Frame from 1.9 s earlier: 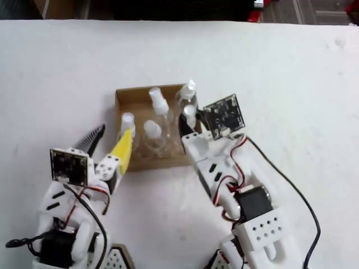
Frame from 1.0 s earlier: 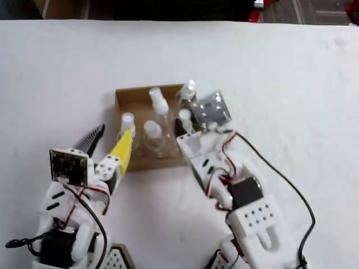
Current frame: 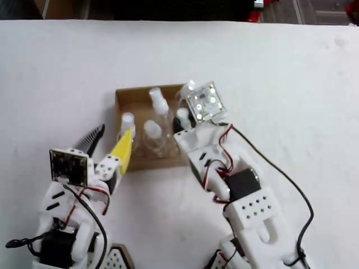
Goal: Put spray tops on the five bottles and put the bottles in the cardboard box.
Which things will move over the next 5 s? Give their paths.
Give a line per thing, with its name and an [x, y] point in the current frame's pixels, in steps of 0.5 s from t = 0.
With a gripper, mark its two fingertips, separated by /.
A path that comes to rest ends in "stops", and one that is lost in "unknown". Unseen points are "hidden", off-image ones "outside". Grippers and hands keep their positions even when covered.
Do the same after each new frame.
right gripper: [175, 117]/[190, 114] [176, 121]/[192, 118] [176, 121]/[193, 118] [176, 123]/[193, 119] [179, 124]/[196, 120] [175, 117]/[192, 113] [161, 110]/[177, 105] [150, 106]/[165, 100] [150, 107]/[165, 101] [155, 103]/[171, 98] [158, 98]/[174, 93]

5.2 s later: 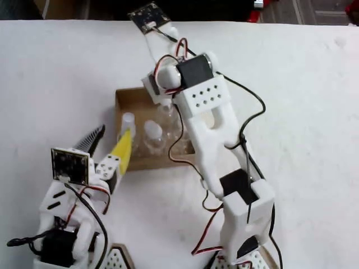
left gripper: [104, 124]/[130, 129] [104, 124]/[130, 129] [104, 124]/[130, 129] [104, 124]/[130, 129] [104, 124]/[130, 129] [104, 124]/[130, 129] [104, 124]/[130, 129] [104, 124]/[130, 129] [104, 124]/[130, 129] [90, 137]/[113, 141] [56, 169]/[72, 172]
right gripper: [158, 96]/[173, 92] [155, 91]/[172, 87] [152, 89]/[169, 85] [150, 90]/[167, 85] [153, 88]/[169, 85] [157, 86]/[173, 83] [155, 84]/[172, 82] [154, 89]/[172, 85] [155, 86]/[174, 81] [156, 72]/[177, 68] outside

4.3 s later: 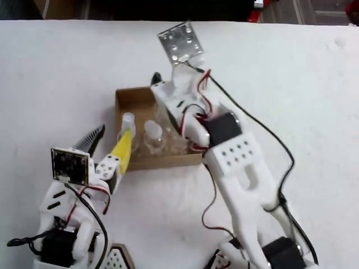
left gripper: [104, 124]/[130, 129] [70, 156]/[88, 160] [35, 188]/[47, 191] [0, 220]/[6, 222] [35, 202]/[41, 204] [70, 184]/[76, 186] [105, 166]/[111, 168] [105, 179]/[111, 181] [105, 187]/[111, 189] stops
right gripper: [156, 72]/[177, 68] outside outside outside outside outside [237, 160]/[245, 160] [247, 179]/[254, 180] [246, 189]/[253, 189] [235, 185]/[243, 185] [235, 185]/[242, 184]

